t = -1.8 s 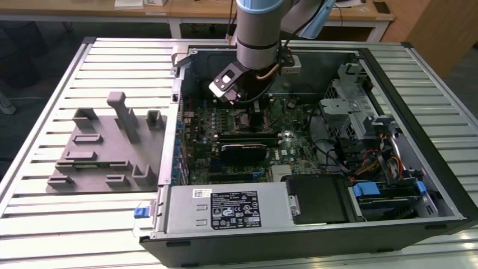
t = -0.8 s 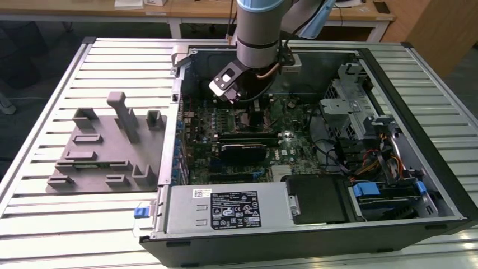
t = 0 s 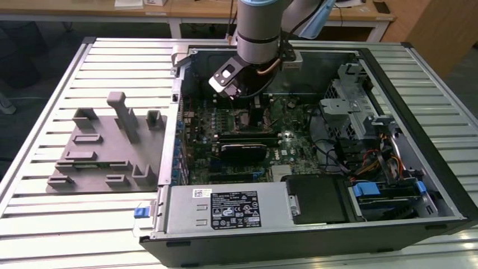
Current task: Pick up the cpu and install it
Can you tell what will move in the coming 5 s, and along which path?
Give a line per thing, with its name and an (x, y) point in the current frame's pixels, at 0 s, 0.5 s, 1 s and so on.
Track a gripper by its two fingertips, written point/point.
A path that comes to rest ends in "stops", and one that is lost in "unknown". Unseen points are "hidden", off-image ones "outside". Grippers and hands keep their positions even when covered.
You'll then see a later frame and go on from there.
gripper: (253, 126)/(251, 110) (253, 125)/(251, 110) (253, 125)/(251, 111) (252, 123)/(251, 114) (252, 119)/(251, 117) stops

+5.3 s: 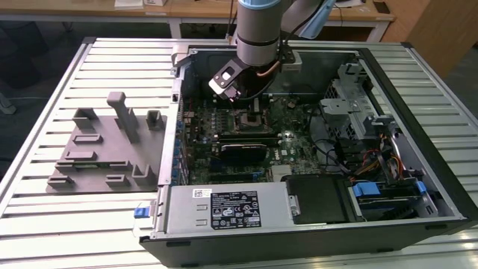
gripper: (251, 120)/(251, 120) (251, 120)/(251, 120) (252, 118)/(252, 118) (252, 114)/(252, 114) (253, 110)/(253, 110) (253, 106)/(253, 106) (254, 101)/(254, 101) stops

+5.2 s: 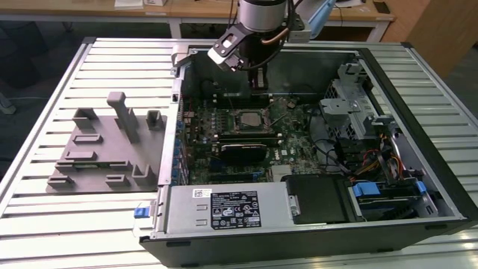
gripper: (254, 100)/(254, 100) (257, 100)/(257, 100) (262, 100)/(262, 100) (266, 100)/(266, 100) (270, 100)/(270, 100) (275, 100)/(275, 100) (279, 100)/(279, 100) (284, 100)/(284, 100) (288, 100)/(288, 100) (292, 100)/(292, 100) (293, 101)/(293, 101)

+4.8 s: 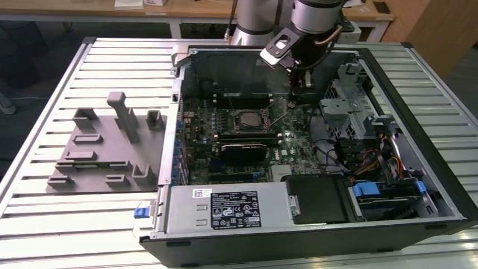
metal CPU socket cover: (277, 114) (277, 114) (277, 114) (277, 114) (276, 114) (276, 113) (274, 112) (272, 112) (270, 111) (268, 111) (264, 112)
gripper: (293, 100)/(293, 100) (293, 102)/(293, 102) (292, 105)/(292, 105) (292, 106)/(292, 106) (292, 106)/(292, 106) (289, 106)/(289, 106) (285, 106)/(285, 106) (280, 106)/(280, 106) (276, 106)/(276, 106) (274, 106)/(274, 106) (272, 107)/(272, 106)

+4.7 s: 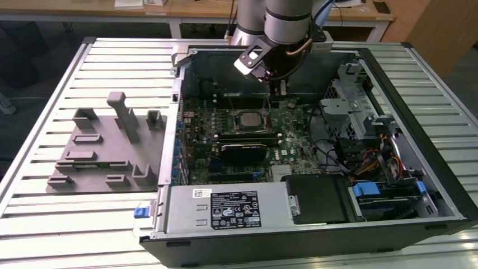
metal CPU socket cover: (267, 111) (262, 113) (257, 116) (253, 118) stops
gripper: (273, 107)/(273, 106) (271, 107)/(271, 106) (271, 107)/(271, 106) (269, 107)/(269, 107) (266, 107)/(266, 107) (263, 109)/(263, 109) (260, 111)/(260, 110) (257, 112)/(257, 112) (253, 114)/(253, 113) stops

